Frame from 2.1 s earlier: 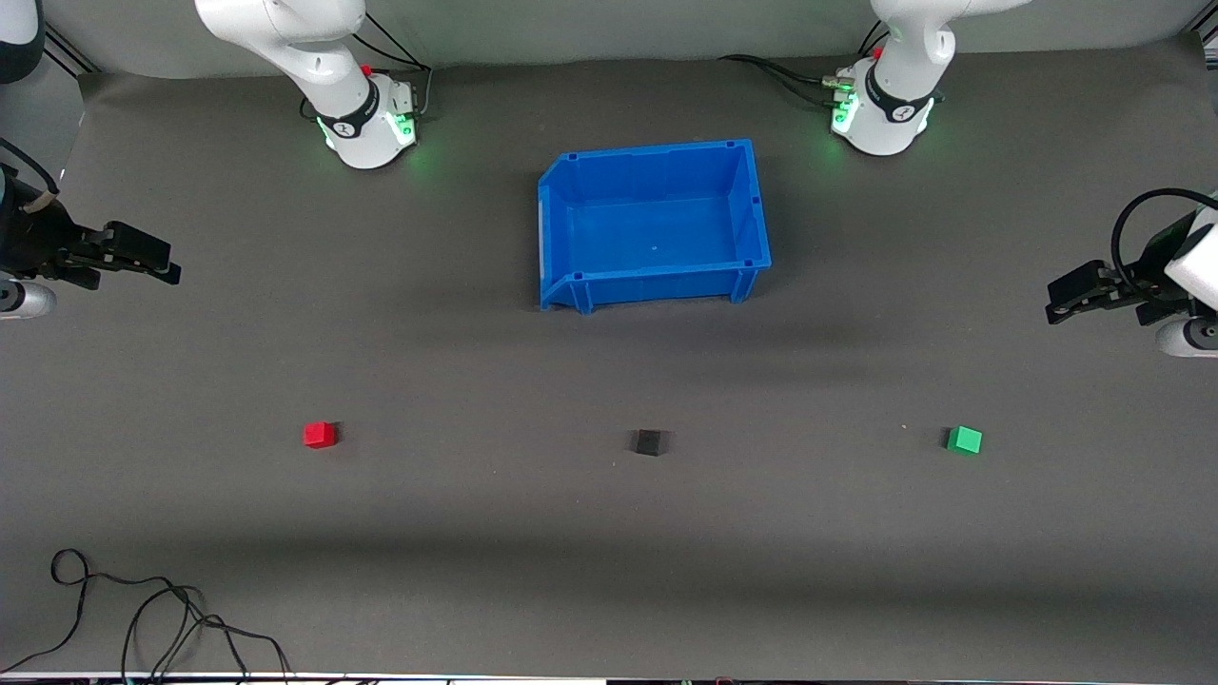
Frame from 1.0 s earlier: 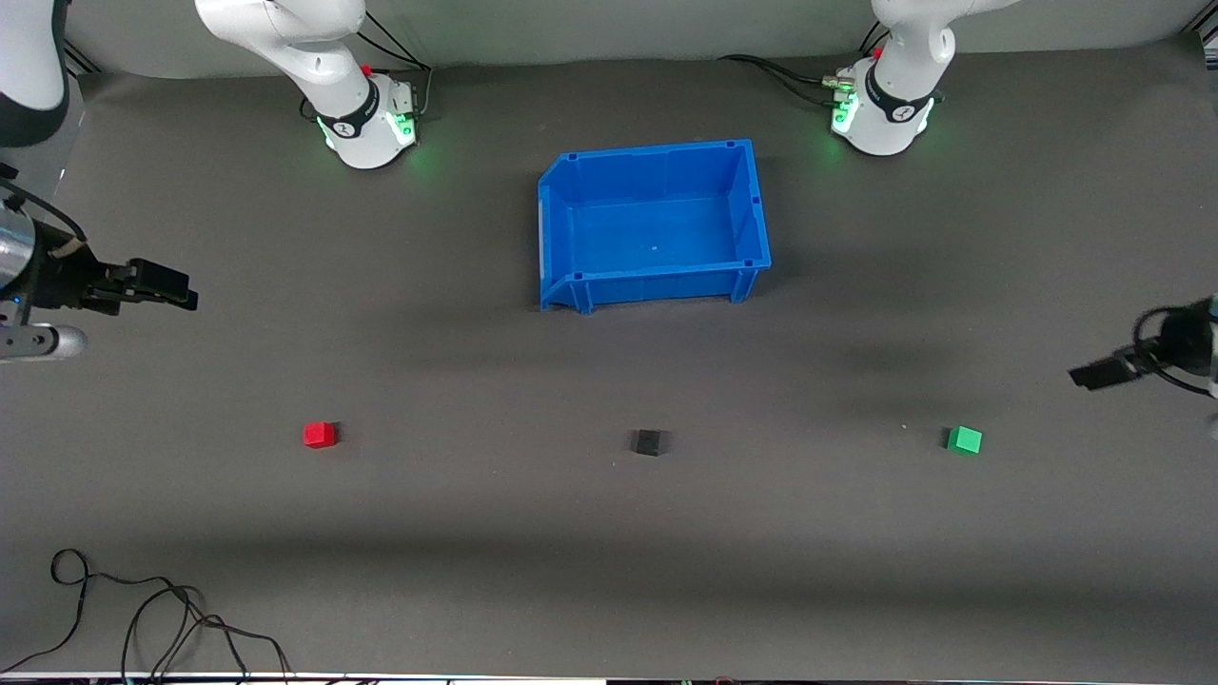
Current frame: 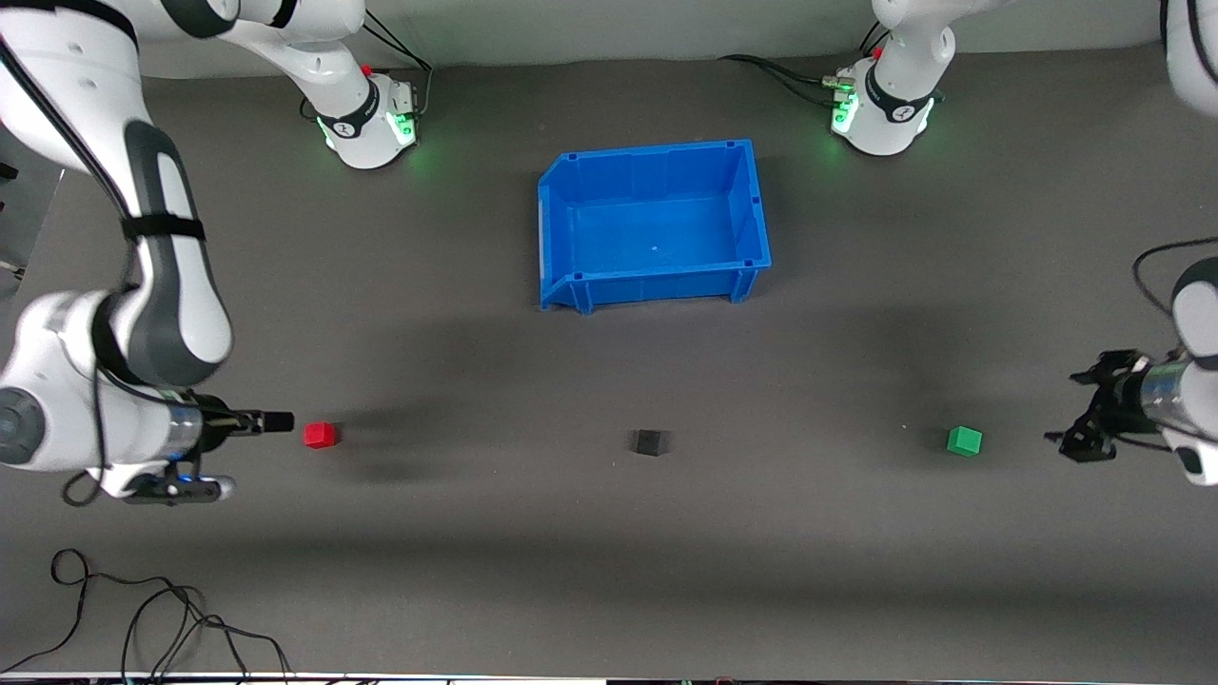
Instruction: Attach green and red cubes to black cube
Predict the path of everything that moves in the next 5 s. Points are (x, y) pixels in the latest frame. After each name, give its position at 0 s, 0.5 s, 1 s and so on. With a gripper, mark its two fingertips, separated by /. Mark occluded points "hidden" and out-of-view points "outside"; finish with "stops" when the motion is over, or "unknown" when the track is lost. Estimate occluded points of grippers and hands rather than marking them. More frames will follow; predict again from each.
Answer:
red cube: (320, 434) (320, 434) (320, 434) (320, 434) (319, 434) (321, 437) (352, 453) (446, 466) (538, 465) (573, 455) (611, 443)
green cube: (965, 440) (965, 440) (965, 440) (965, 440) (966, 440) (957, 445) (879, 449) (774, 438) (707, 434) (681, 438) (677, 445)
robot's left gripper: (1051, 436)/(1075, 382) (1017, 469)/(1028, 417) (986, 477)/(993, 432) (973, 469)/(982, 426) (969, 458)/(974, 437) (973, 460)/(976, 438) (893, 464)/(891, 441) (791, 452)/(788, 430) (718, 447)/(716, 426) (690, 451)/(687, 429) (688, 458)/(685, 437)
robot's right gripper: (233, 423)/(288, 422) (275, 446)/(326, 444) (290, 448)/(338, 447) (294, 445)/(338, 445) (308, 445)/(336, 445) (316, 447)/(335, 448) (340, 455)/(351, 469) (427, 465)/(430, 487) (537, 461)/(536, 483) (569, 451)/(568, 472) (606, 438)/(606, 458)

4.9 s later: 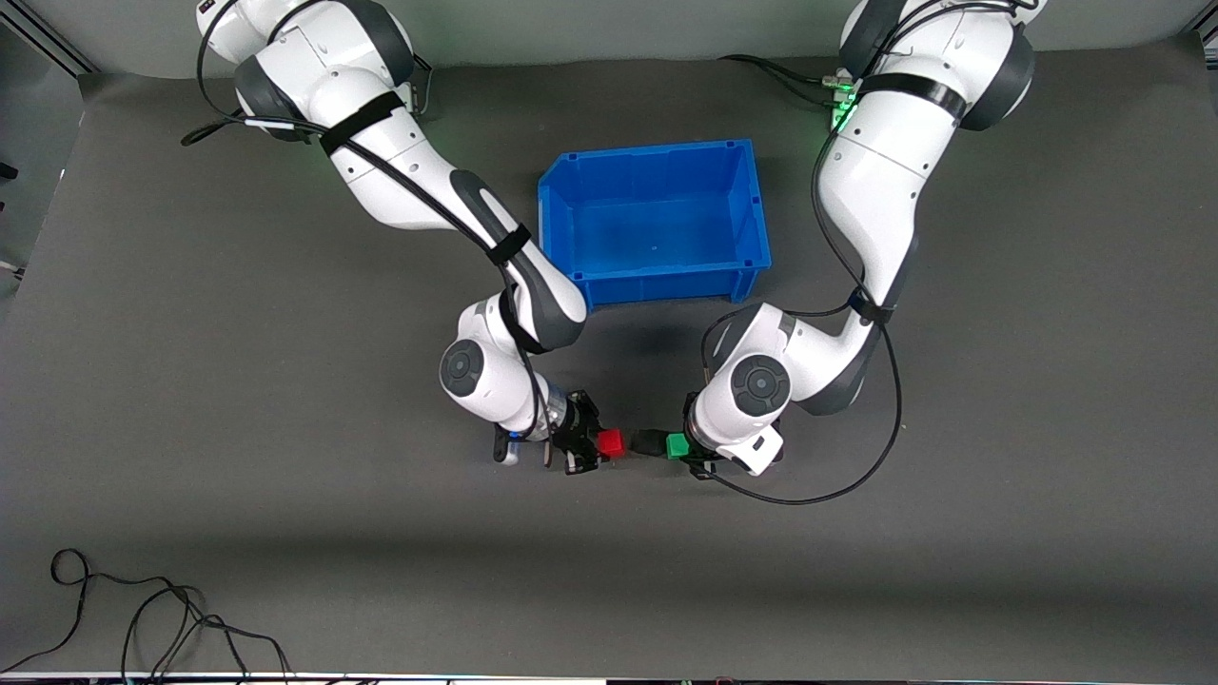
robot's left gripper: (688, 458)/(685, 437) (684, 458)/(681, 437) (683, 458)/(681, 437) (681, 458)/(679, 437) (681, 460)/(678, 438) (682, 461)/(680, 439) (683, 468)/(680, 433) (709, 486)/(709, 432) (819, 449)/(853, 399) (937, 384)/(1003, 364) (987, 338)/(1065, 335)
robot's right gripper: (605, 438)/(604, 459) (619, 429)/(620, 449) (617, 436)/(617, 457) (605, 452)/(603, 472) (614, 452)/(613, 472) (622, 448)/(621, 468) (619, 441)/(619, 476) (600, 437)/(603, 487) (495, 409)/(513, 468) (329, 330)/(373, 376) (179, 280)/(252, 296)

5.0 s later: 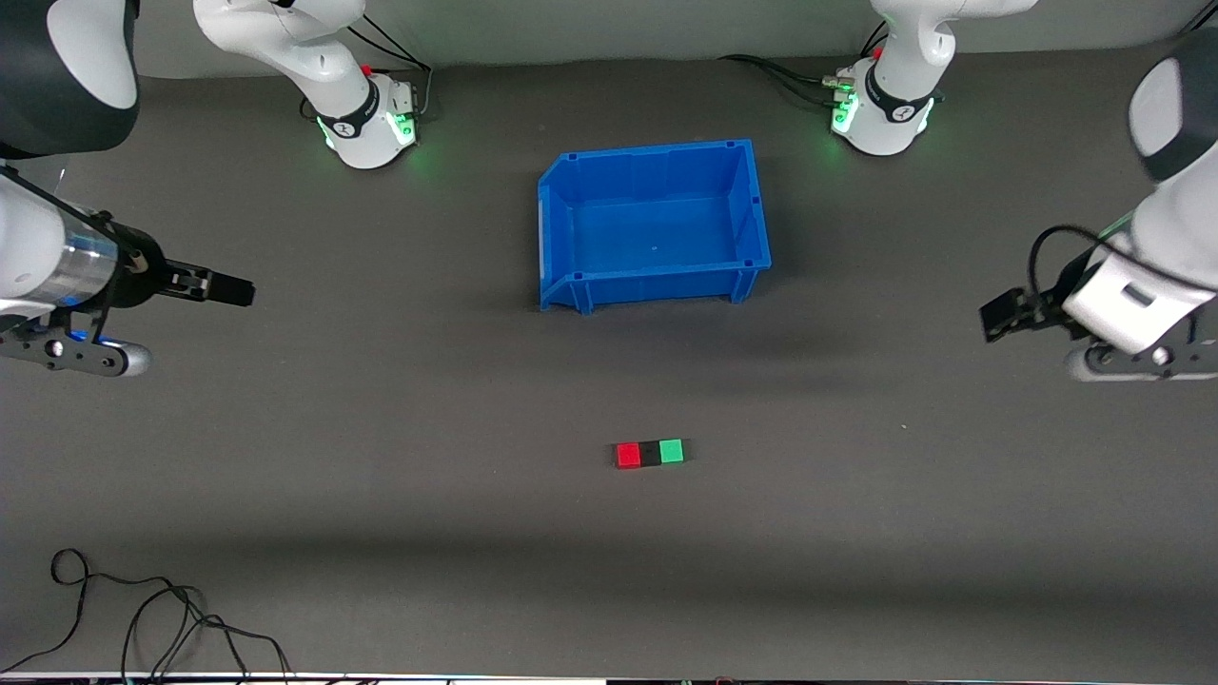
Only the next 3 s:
robot's left gripper: (990, 335)/(1068, 333) (1059, 287)/(1143, 292) (1062, 276)/(1147, 278) (1061, 283)/(1148, 285) (1057, 285)/(1142, 287) stops
robot's right gripper: (177, 281)/(249, 296) (161, 308)/(232, 314) (131, 307)/(199, 314) (92, 295)/(164, 301) (81, 290)/(157, 289) (91, 283)/(166, 279) (97, 289)/(172, 286)

